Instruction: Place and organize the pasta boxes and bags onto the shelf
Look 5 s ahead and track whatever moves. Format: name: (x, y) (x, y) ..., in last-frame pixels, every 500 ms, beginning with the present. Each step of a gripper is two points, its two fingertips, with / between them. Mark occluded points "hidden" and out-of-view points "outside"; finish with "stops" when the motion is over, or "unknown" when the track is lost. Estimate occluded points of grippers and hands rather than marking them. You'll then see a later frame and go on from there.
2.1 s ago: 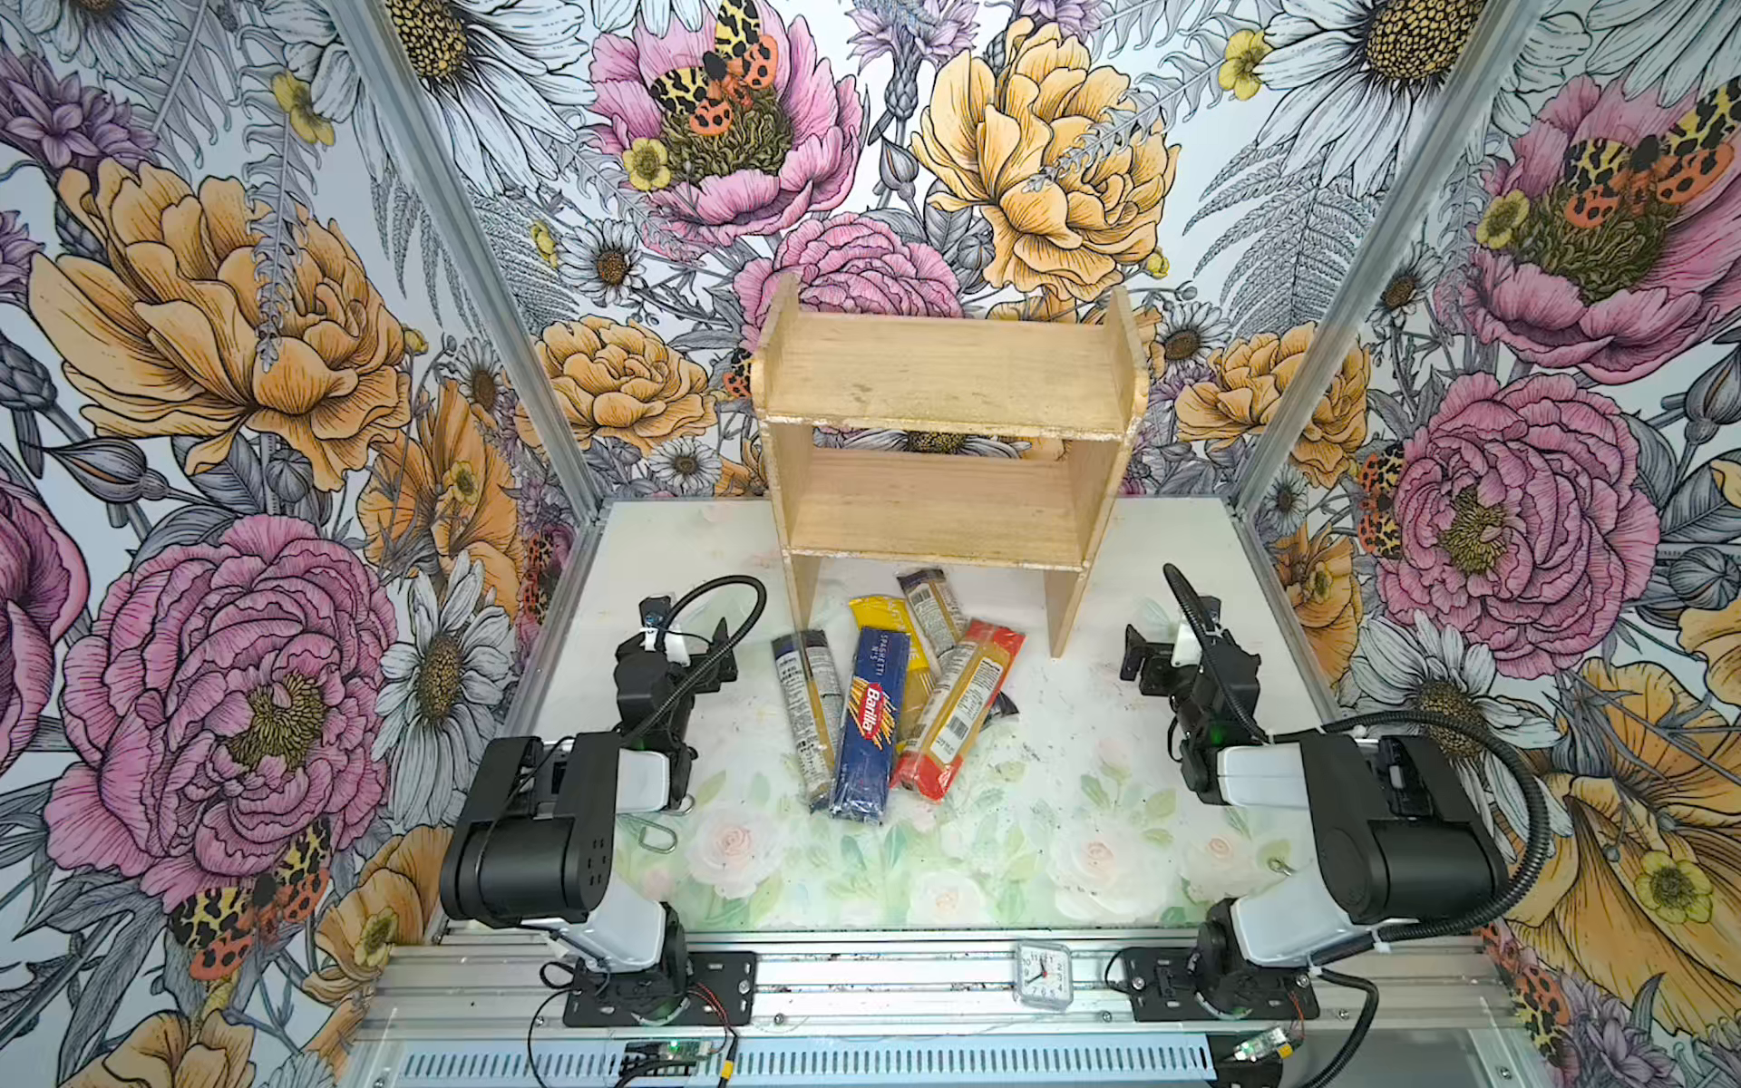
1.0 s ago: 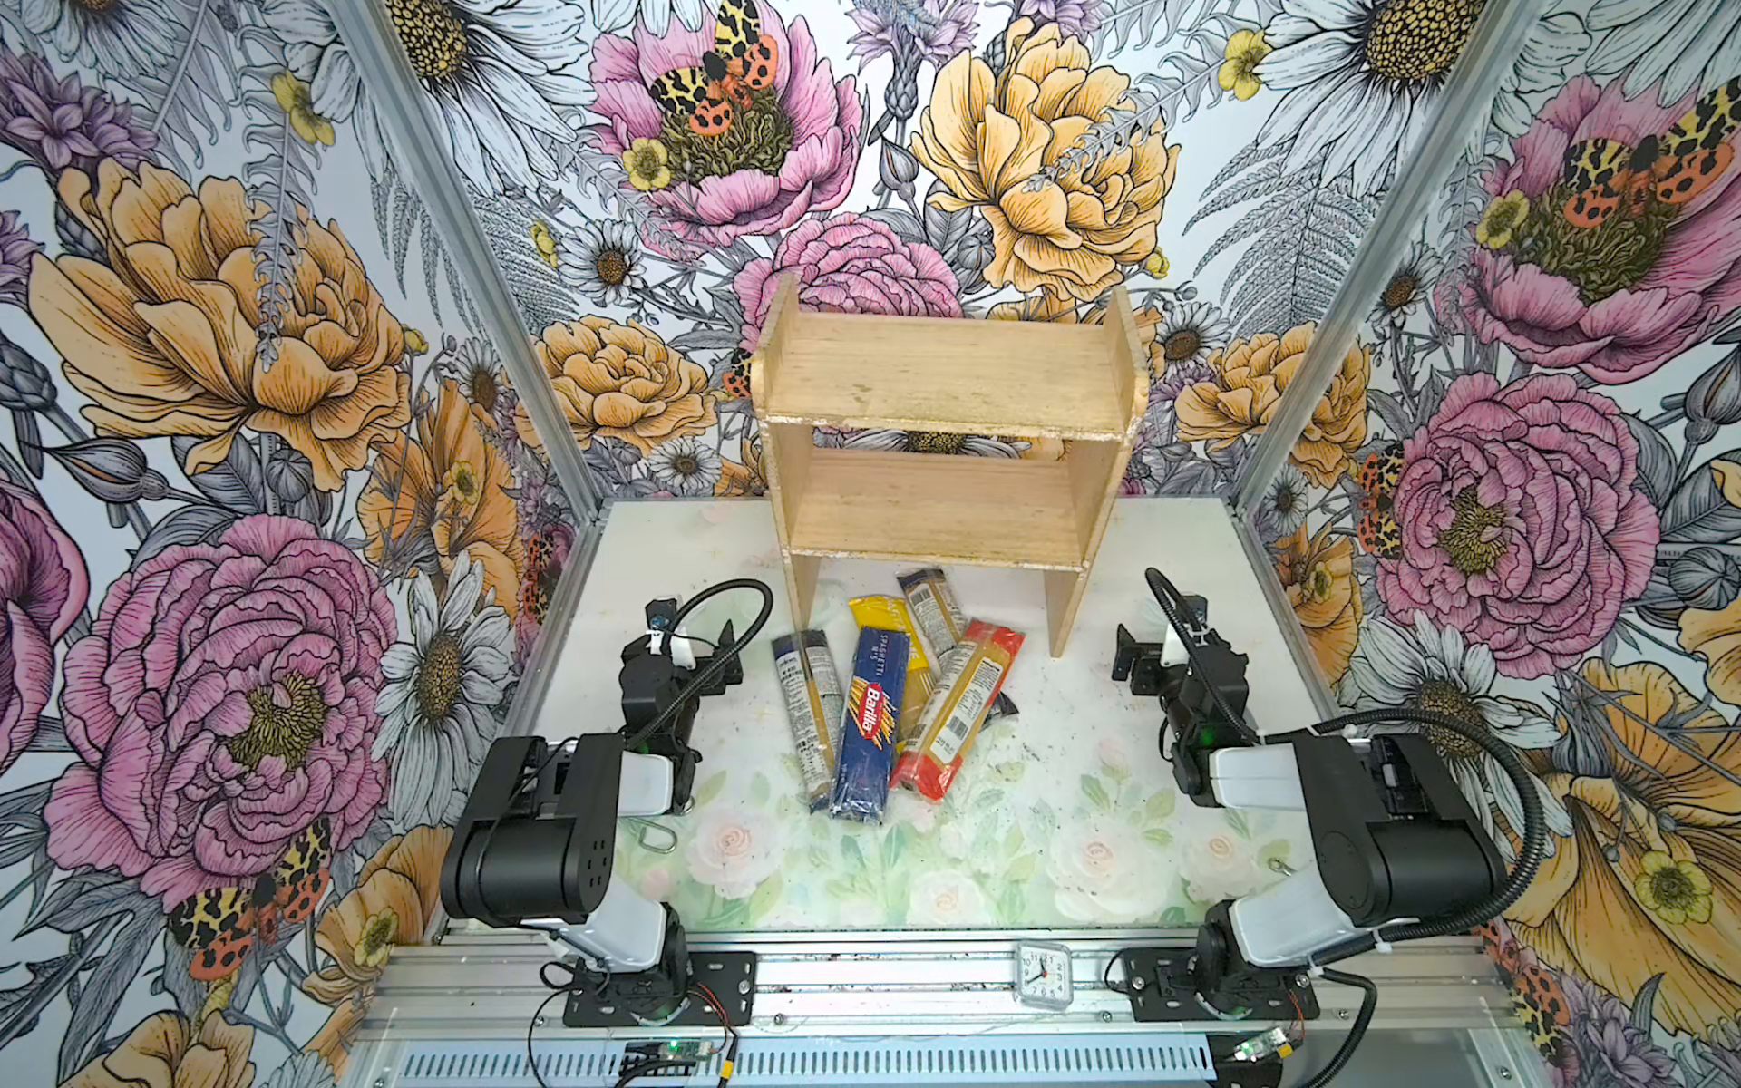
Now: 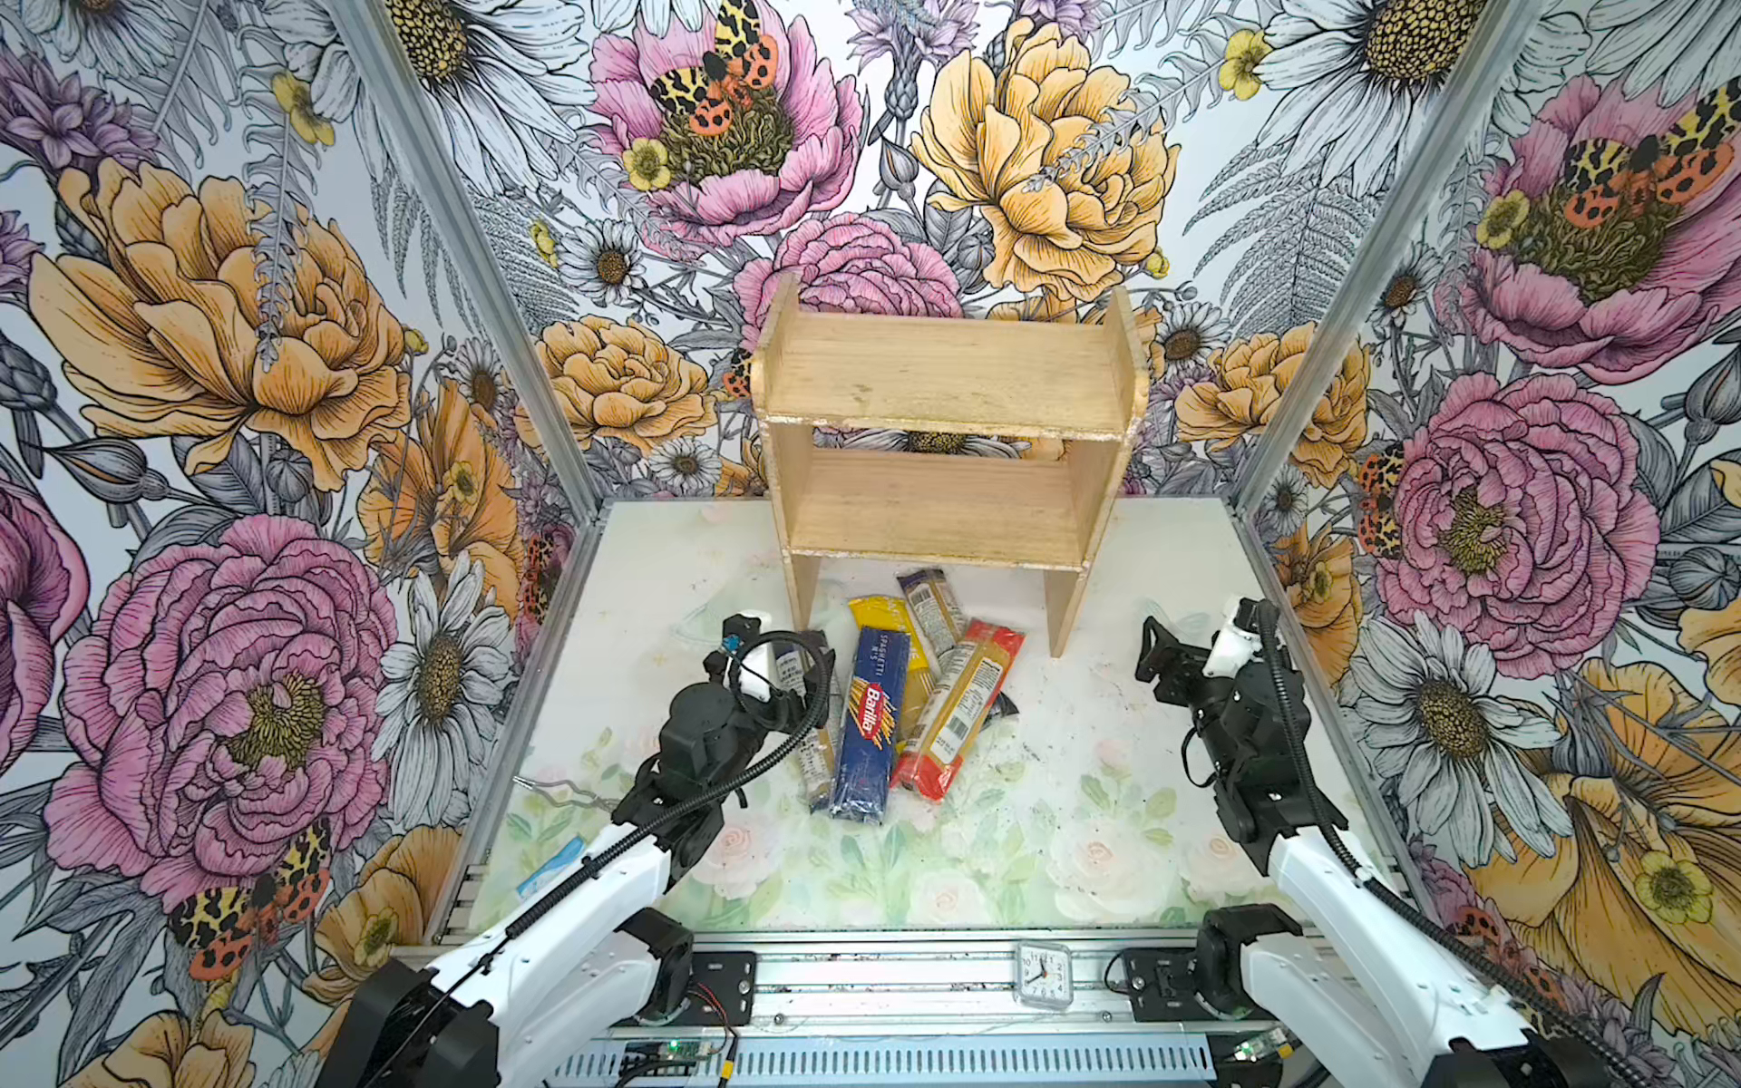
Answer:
robot's left gripper: (764, 638)/(832, 654) (786, 697)/(854, 718) (799, 722)/(865, 743) (825, 750)/(893, 775) (824, 781)/(895, 800) (815, 792)/(889, 803) (810, 790)/(882, 796) (814, 787)/(886, 795) (819, 784)/(878, 792) (826, 783)/(867, 788) (833, 783)/(867, 788)
robot's right gripper: (1147, 621)/(1211, 636) (1041, 686)/(1092, 696) (988, 704)/(1040, 709) (987, 714)/(1036, 721) (1001, 735)/(1050, 741) (1001, 740)/(1051, 746) (982, 712)/(1033, 718) stops

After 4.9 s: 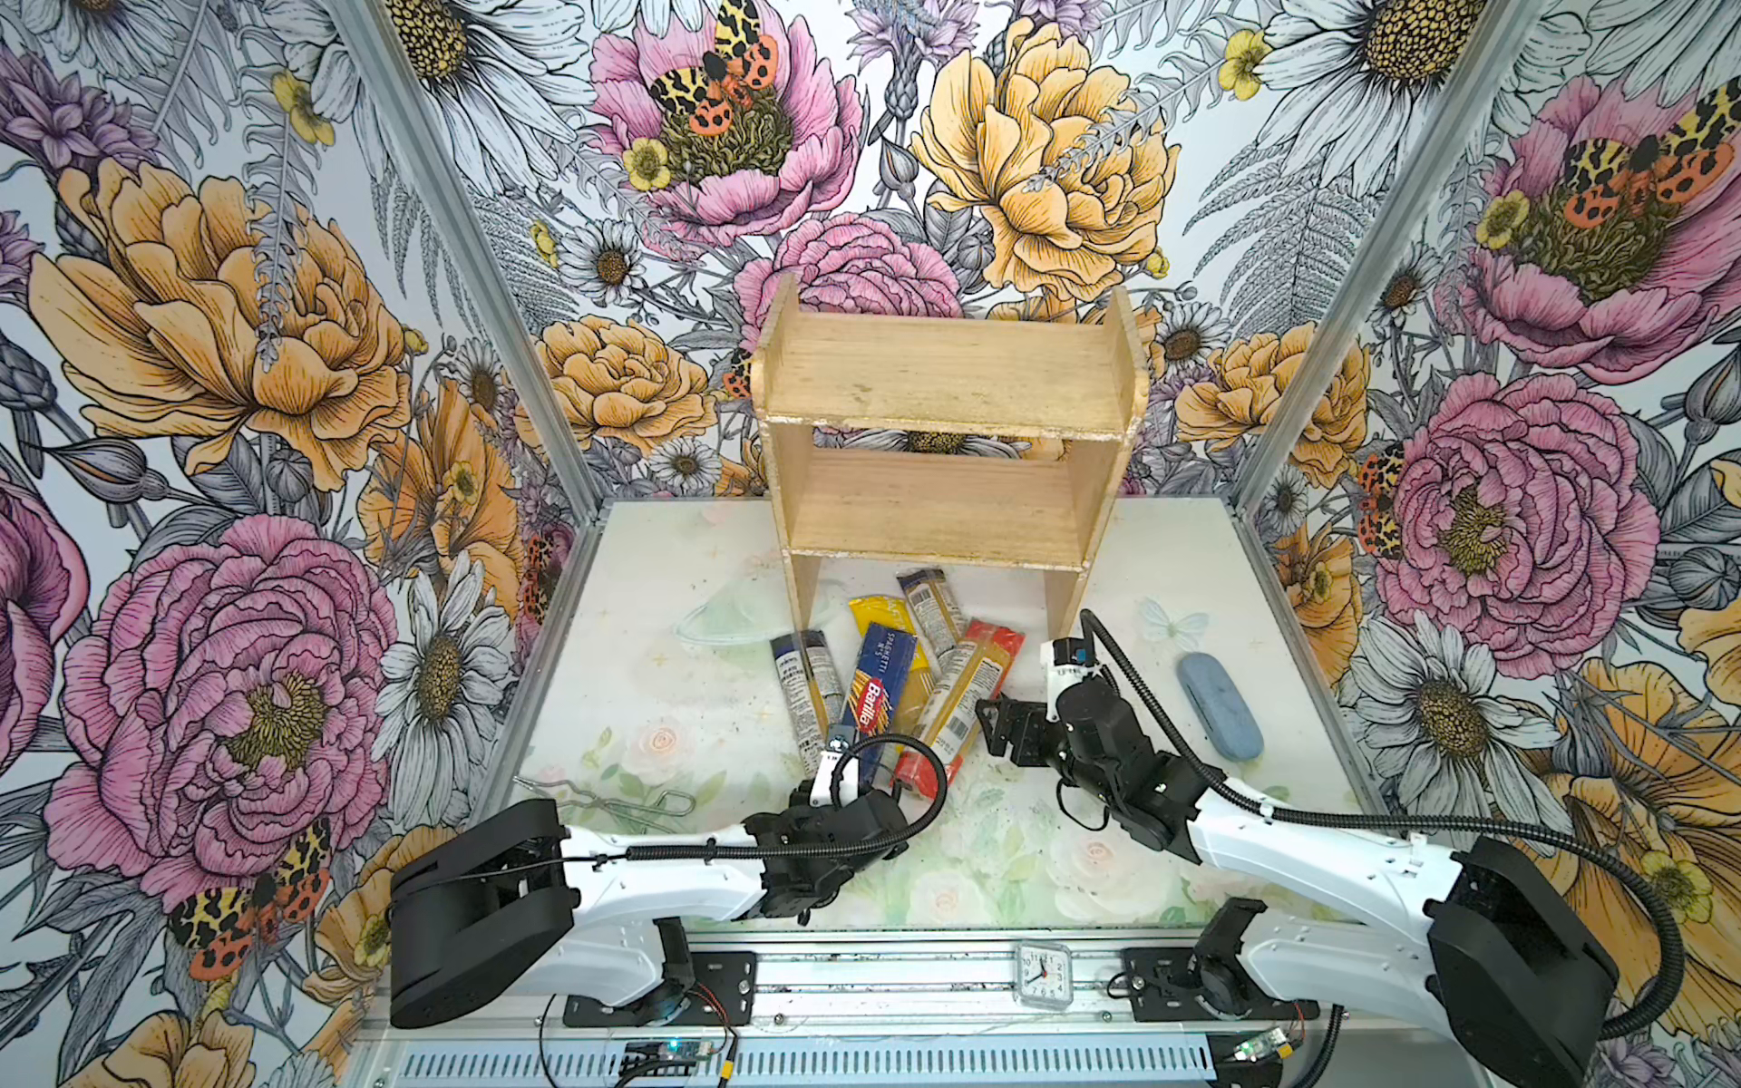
blue Barilla spaghetti bag: (868, 715) (870, 726) (850, 713) (883, 663) (931, 628) (964, 547) (947, 463) (914, 383) (893, 333) (880, 319) (863, 316)
robot's left gripper: (831, 782)/(866, 788) (827, 787)/(860, 793) (801, 778)/(832, 782) (832, 725)/(863, 734) (862, 703)/(895, 721) (882, 629)/(917, 653) (851, 529)/(890, 550) (836, 435)/(875, 448) (843, 412)/(879, 419) (834, 402)/(870, 406) (824, 400)/(860, 403)

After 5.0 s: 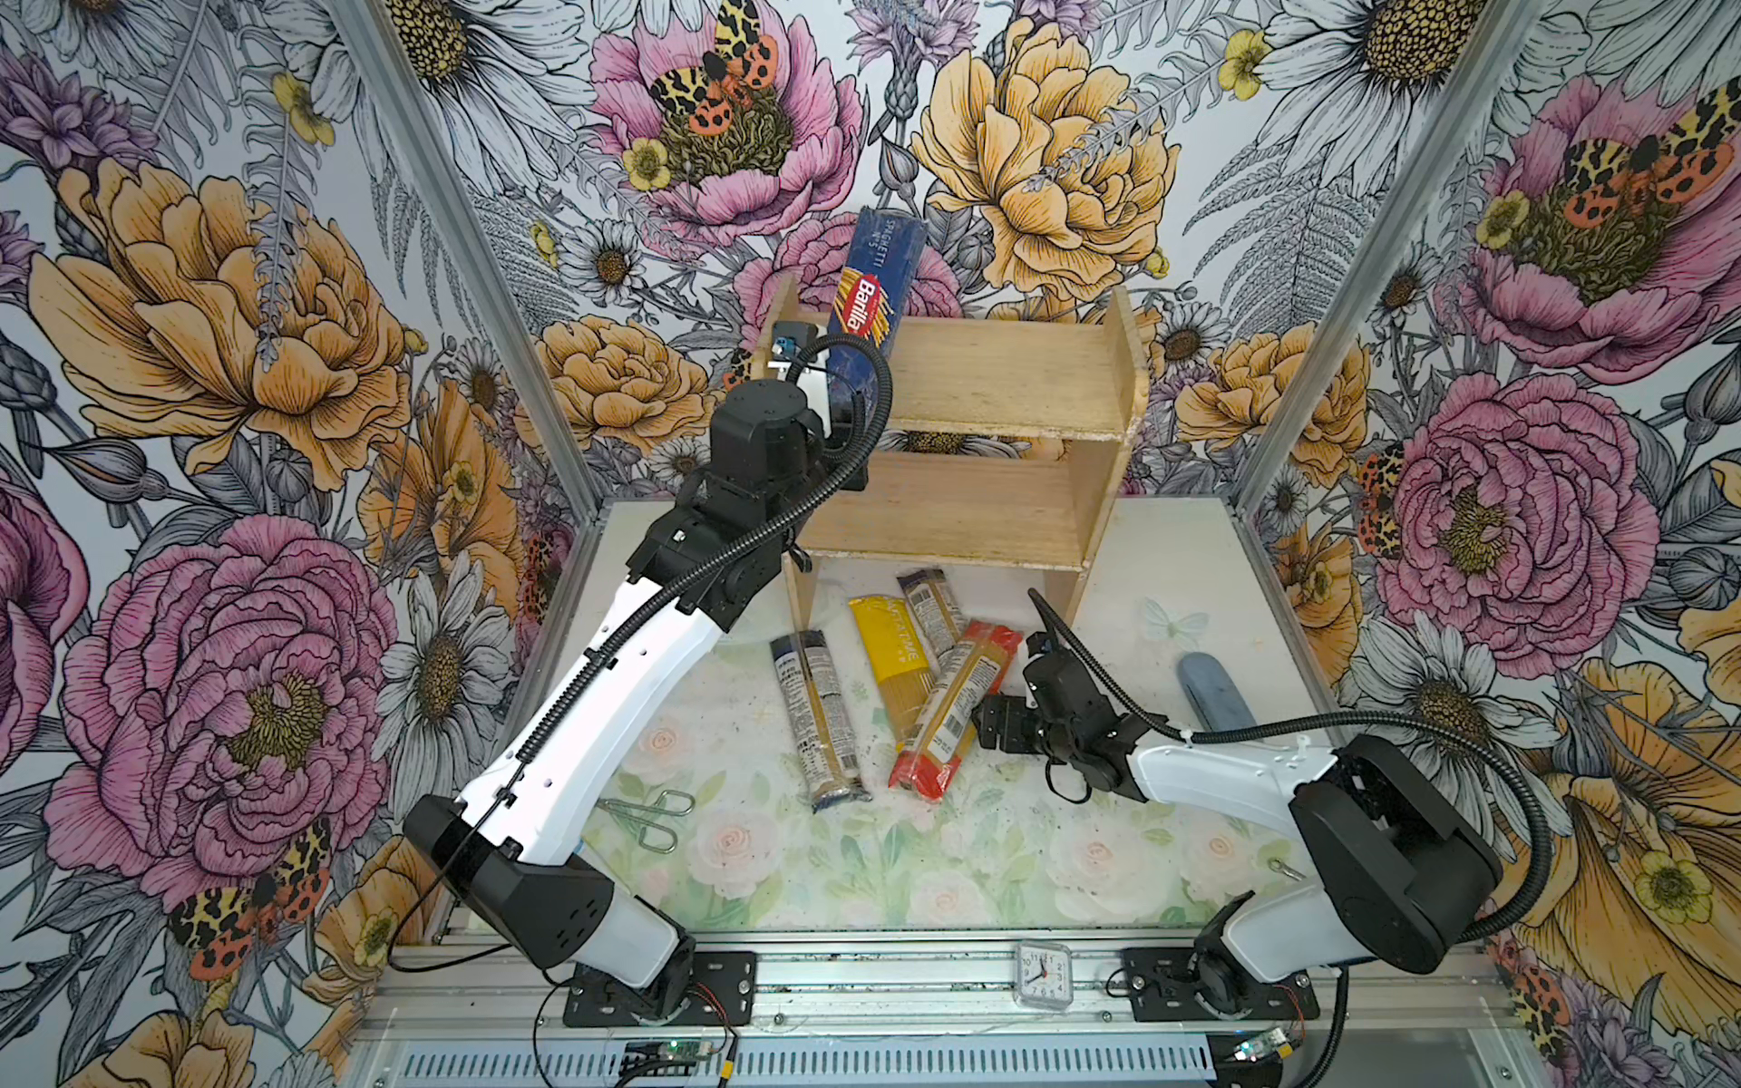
blue Barilla spaghetti bag: (862, 316) (854, 313) (859, 330) (860, 332) (860, 330) (860, 368) stops
robot's left gripper: (823, 400)/(859, 402) (818, 399)/(854, 401) (823, 412)/(857, 413) (823, 413)/(859, 414) (825, 411)/(860, 412) (813, 394)/(856, 394) (805, 381)/(851, 380) (800, 384)/(851, 383) (793, 377)/(851, 376) (782, 381)/(845, 380) (764, 413)/(832, 414)

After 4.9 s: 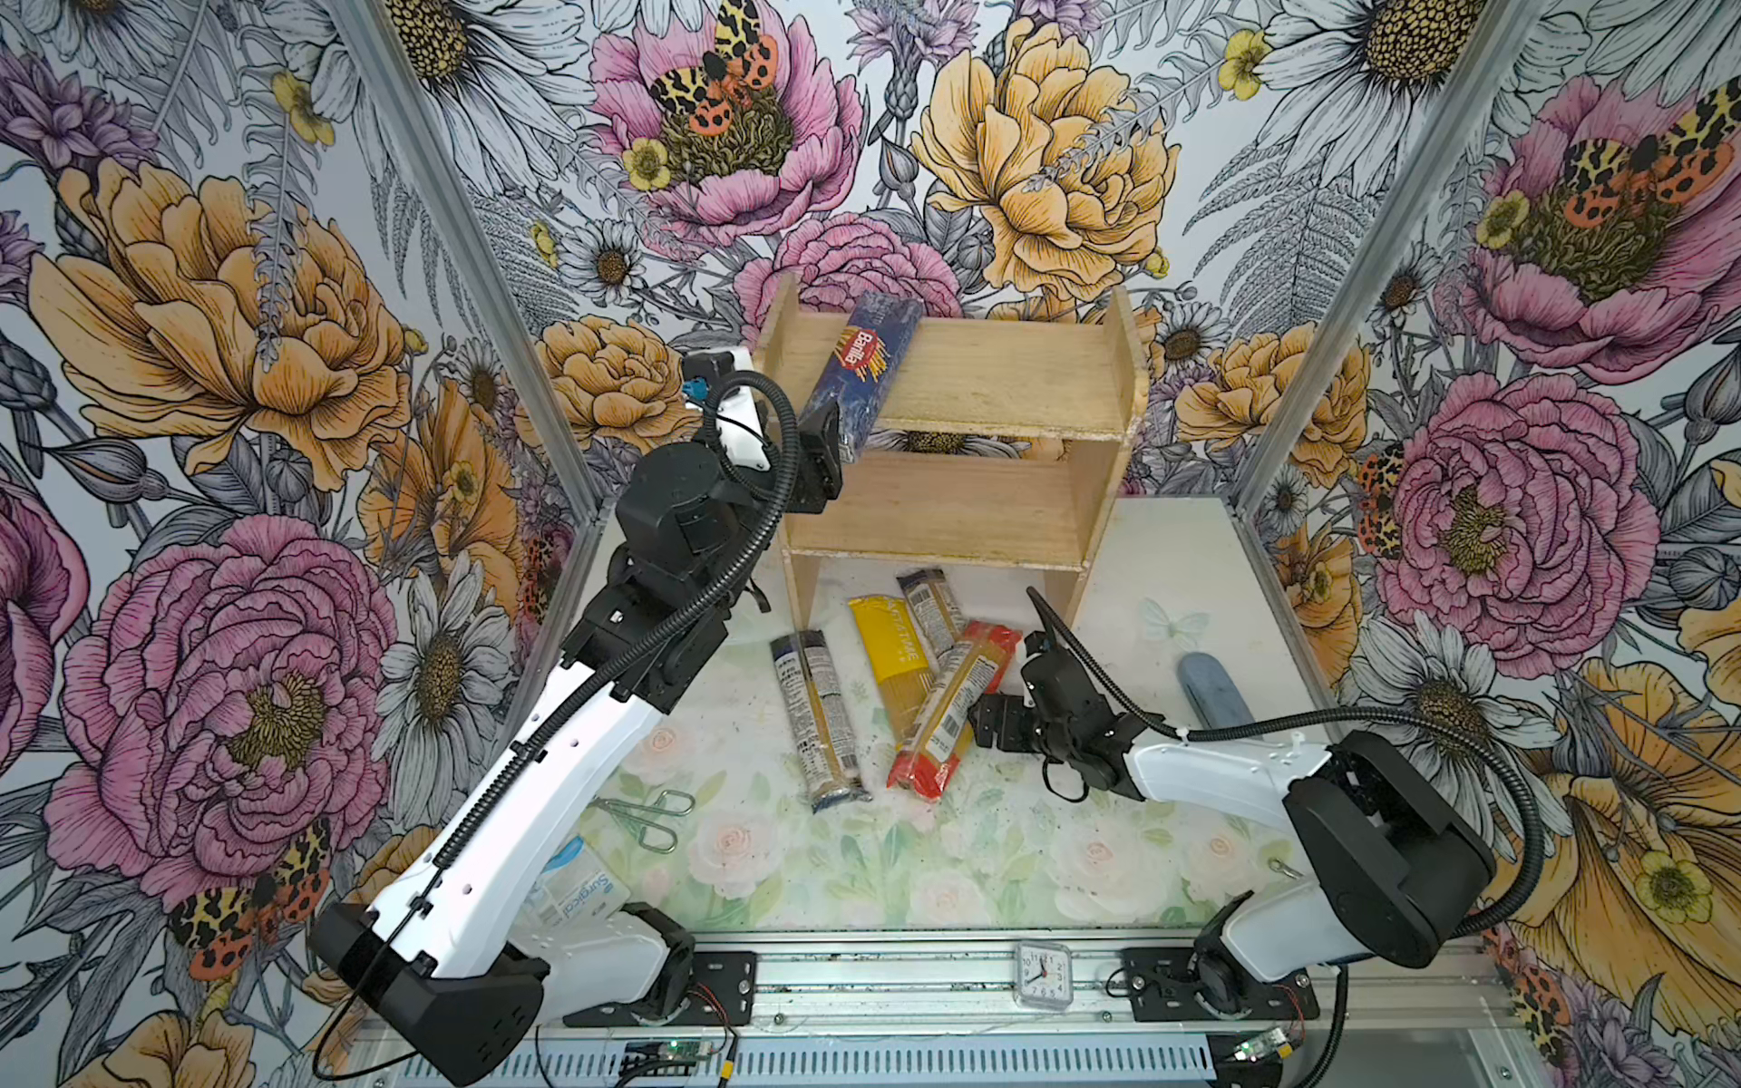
red spaghetti bag: (955, 710) (955, 710) (955, 710) (955, 710) (955, 710) (945, 718) (946, 729) (949, 731) (977, 740) (994, 671) (998, 515)
robot's left gripper: (767, 405)/(835, 405) (768, 511)/(835, 519) (787, 617)/(847, 633) (787, 667)/(844, 687) (783, 691)/(840, 710) (787, 694)/(845, 712) (792, 697)/(849, 713) (798, 702)/(854, 717) stops
robot's right gripper: (969, 714)/(1025, 718) (962, 712)/(1016, 720) (952, 714)/(1008, 728) (930, 730)/(990, 746) (907, 736)/(967, 754) (923, 751)/(949, 756) (926, 786)/(971, 782) (937, 793)/(968, 790) (976, 808)/(992, 806) (988, 743)/(1003, 741) (984, 607)/(1000, 604)

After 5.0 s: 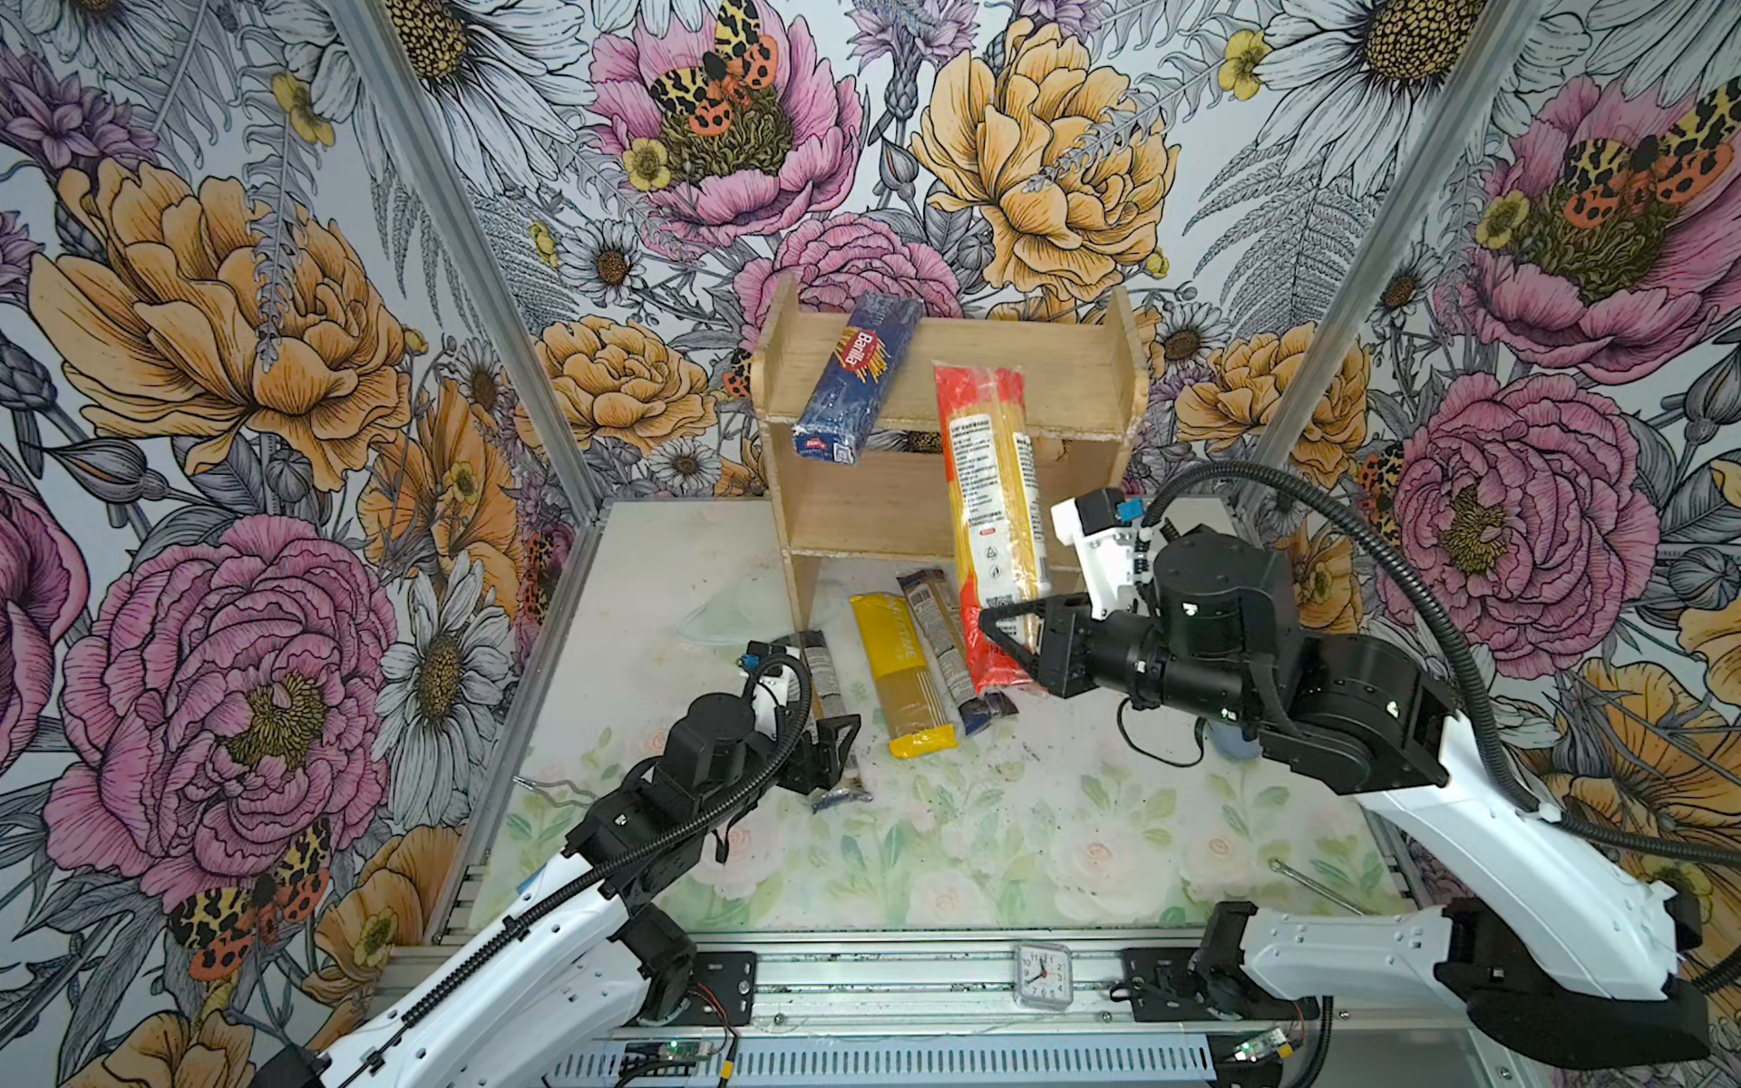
red spaghetti bag: (996, 528) (1036, 345) (1006, 294) (985, 318) (971, 318) (973, 318) (950, 353) (940, 369) stops
robot's right gripper: (985, 617)/(1000, 615) (999, 449)/(1019, 450) (973, 383)/(993, 387) (955, 397)/(972, 402) (946, 389)/(963, 394) (946, 391)/(962, 396) (944, 377)/(971, 385) (938, 371)/(963, 379) (934, 369)/(969, 377) (972, 378)/(1013, 382) (930, 548)/(977, 533)

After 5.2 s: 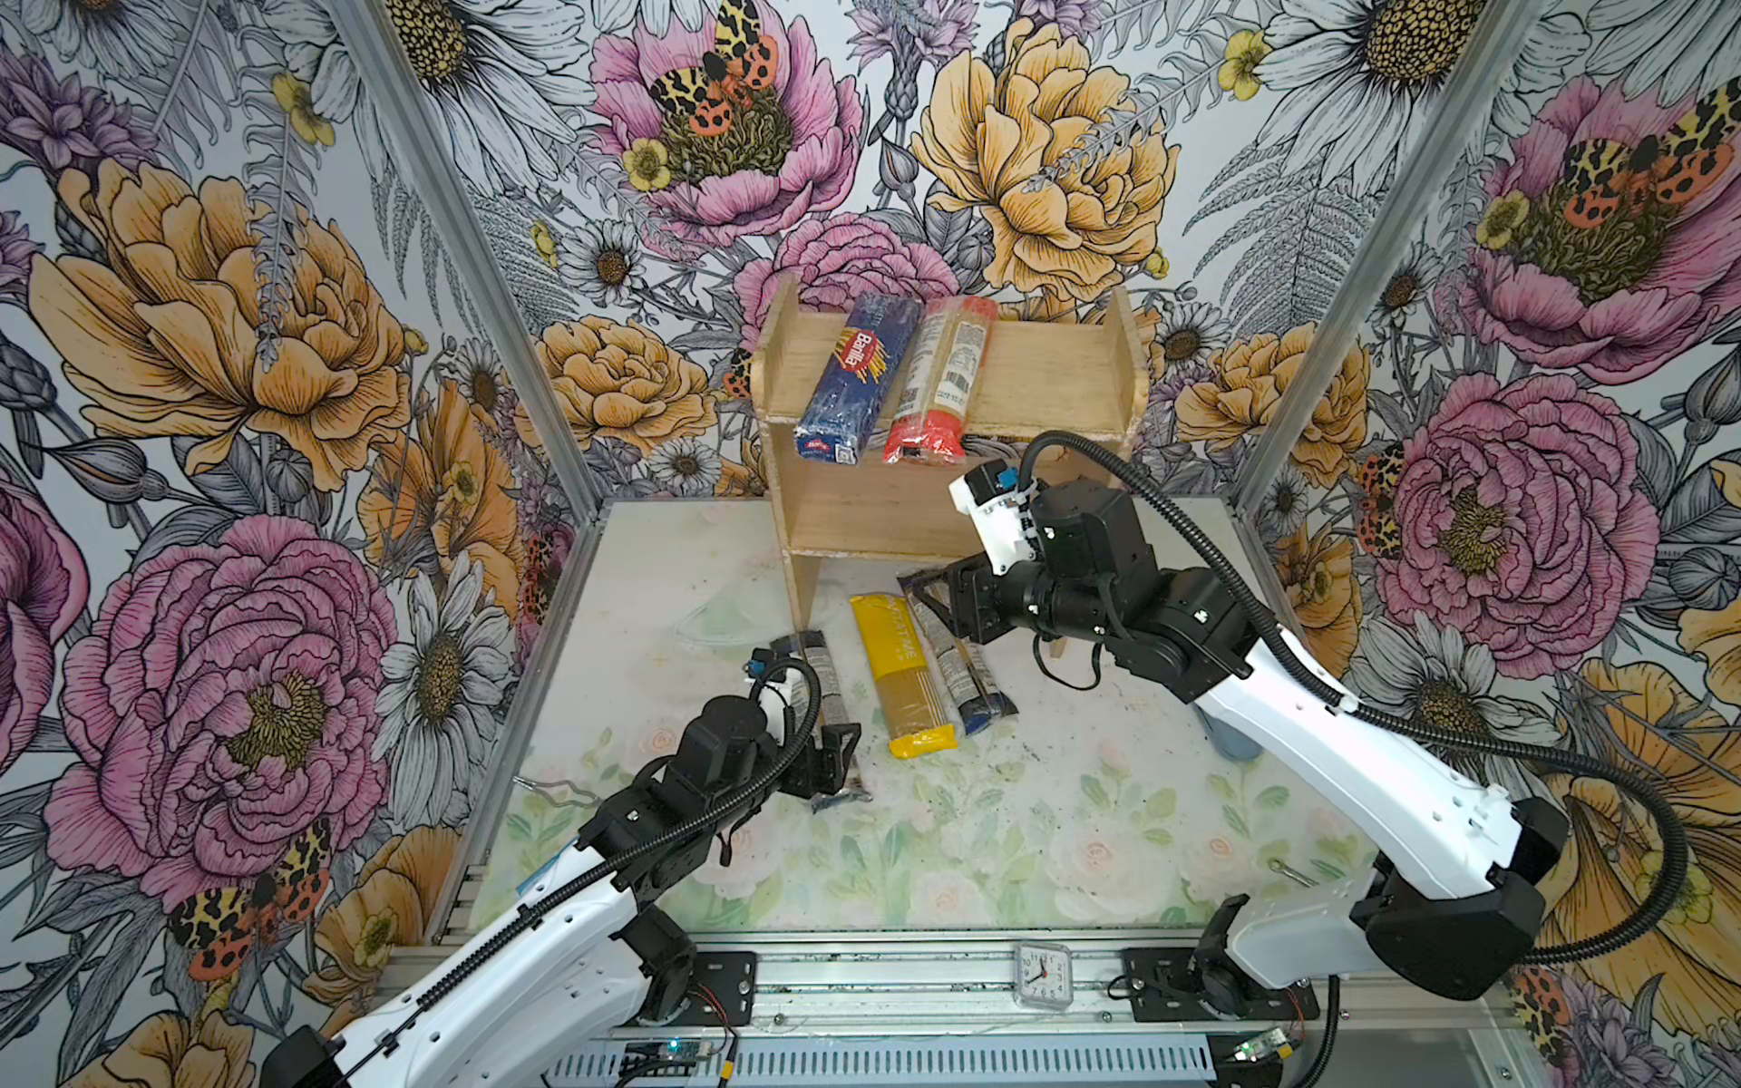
robot's left gripper: (797, 718)/(859, 731) (795, 718)/(857, 731) (775, 739)/(842, 741) (747, 762)/(812, 752) (729, 771)/(794, 753) stops
robot's right gripper: (915, 585)/(949, 571) (896, 602)/(925, 588) (895, 706)/(933, 687) (848, 761)/(897, 738) (813, 748)/(866, 727) (799, 756)/(855, 735) (789, 756)/(845, 734) (795, 754)/(846, 735) (797, 759)/(847, 740) (812, 754)/(841, 744) (843, 761)/(867, 752)

